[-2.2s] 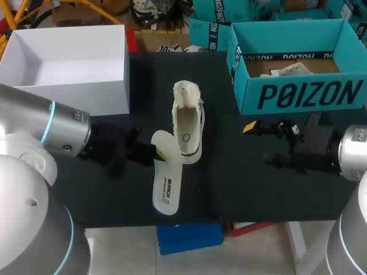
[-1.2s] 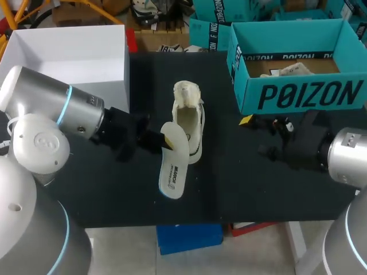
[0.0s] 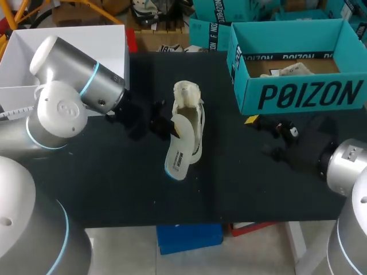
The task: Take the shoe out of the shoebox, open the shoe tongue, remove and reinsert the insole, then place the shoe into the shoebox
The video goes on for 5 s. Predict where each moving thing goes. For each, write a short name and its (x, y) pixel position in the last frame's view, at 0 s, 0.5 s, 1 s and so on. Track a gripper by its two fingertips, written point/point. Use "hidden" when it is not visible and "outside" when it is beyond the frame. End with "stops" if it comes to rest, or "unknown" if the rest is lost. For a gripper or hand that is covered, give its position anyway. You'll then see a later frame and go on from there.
white insole with blue underside: (180, 147) (184, 145) (184, 146) (183, 147) (185, 141) (186, 136) (187, 135) (189, 140) (191, 144) stops
robot's left gripper: (182, 134)/(181, 135) (187, 133)/(186, 134) (186, 136)/(185, 137) (185, 136)/(184, 137) (189, 129)/(187, 130) (189, 124)/(188, 125) (193, 121)/(192, 122) (198, 125)/(196, 126) (193, 135)/(192, 136) (190, 133)/(189, 134) (191, 131)/(189, 133)

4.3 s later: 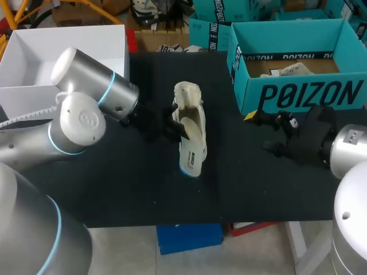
white insole with blue underside: (192, 147) (191, 145) (191, 144) (193, 141) (194, 138) (194, 138) (193, 137) (193, 136) (193, 134) stops
robot's left gripper: (191, 135)/(190, 137) (189, 131)/(188, 132) (200, 125)/(190, 135) (202, 129)/(189, 142) (196, 135)/(195, 136) (196, 137)/(195, 138) (195, 137)/(194, 138) (193, 135)/(192, 136) (192, 130)/(191, 131) (197, 129)/(191, 135) (198, 130)/(191, 139)

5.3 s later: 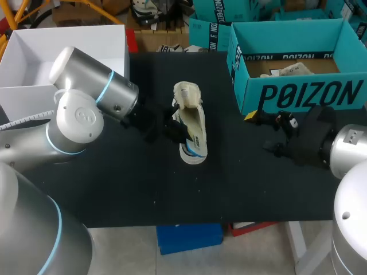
robot's left gripper: (195, 137)/(194, 138) (194, 135)/(193, 136) (193, 132)/(191, 133) (193, 130)/(192, 131) (202, 124)/(189, 140) (198, 131)/(189, 141) (194, 137)/(193, 138) (193, 134)/(191, 135) (193, 135)/(192, 136) (200, 129)/(193, 136) (202, 119)/(182, 134)

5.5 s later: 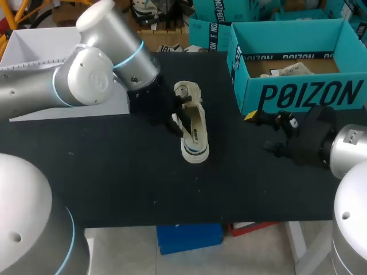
robot's left gripper: (193, 130)/(187, 133) (193, 135)/(193, 135) (194, 139)/(194, 139) (195, 144)/(195, 144) (197, 145)/(197, 145) (199, 130)/(199, 130) (178, 124)/(178, 124) (160, 123)/(160, 123) (158, 109)/(158, 109) (168, 80)/(160, 95) (174, 68)/(162, 93)

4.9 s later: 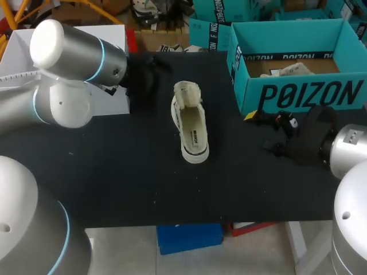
robot's left gripper: (173, 70)/(161, 95) (179, 70)/(172, 85) (180, 80)/(180, 81) (188, 82)/(188, 82) (186, 83)/(186, 83) (188, 85)/(188, 85) (186, 88)/(186, 88) (185, 84)/(185, 84) (197, 81)/(197, 81) (199, 85)/(199, 85) (193, 96)/(193, 96)

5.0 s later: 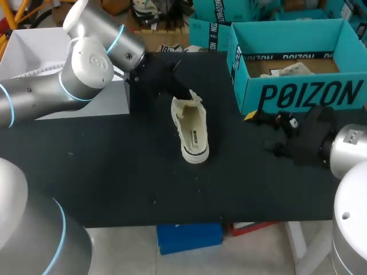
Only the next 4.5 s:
robot's left gripper: (193, 96)/(193, 96) (197, 101)/(197, 101) (197, 106)/(197, 106) (202, 109)/(202, 109) (202, 95)/(200, 98) (194, 94)/(190, 99) (188, 102)/(188, 102) (193, 112)/(193, 112) (193, 99)/(193, 99) (173, 95)/(173, 95)

